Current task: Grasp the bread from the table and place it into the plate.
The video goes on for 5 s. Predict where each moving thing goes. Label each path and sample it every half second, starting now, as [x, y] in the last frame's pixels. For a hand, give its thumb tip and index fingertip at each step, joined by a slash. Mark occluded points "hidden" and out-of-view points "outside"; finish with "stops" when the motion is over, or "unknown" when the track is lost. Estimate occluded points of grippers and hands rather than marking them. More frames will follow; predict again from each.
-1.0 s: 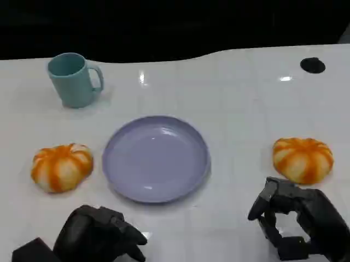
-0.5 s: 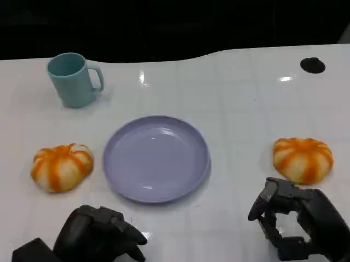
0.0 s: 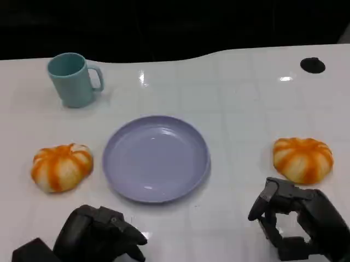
orange-striped round bread: [303, 160] [303, 160] [303, 160] [303, 160] [303, 160] [303, 159] [299, 159] [279, 145] [236, 148] [193, 150] [164, 156]
right robot hand: [259, 217]/[249, 219] [259, 202]/[245, 189] [275, 193]/[261, 149] [286, 187]/[268, 134] [292, 185]/[274, 135] [296, 185]/[280, 144] [287, 182]/[273, 151] [270, 170]/[258, 144] [230, 173]/[215, 146] [190, 176]/[173, 148] [165, 177]/[143, 140]

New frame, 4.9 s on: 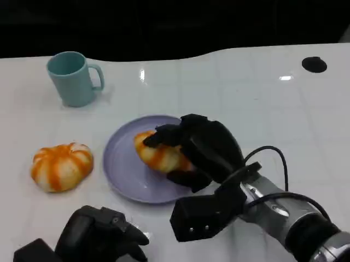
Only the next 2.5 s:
orange-striped round bread: [164, 152] [163, 170] stops
right robot hand: [167, 176]/[144, 142] [160, 184]/[137, 130] [201, 177]/[186, 130] [242, 204]/[225, 172] [260, 212]/[247, 211] [262, 208]/[249, 210]

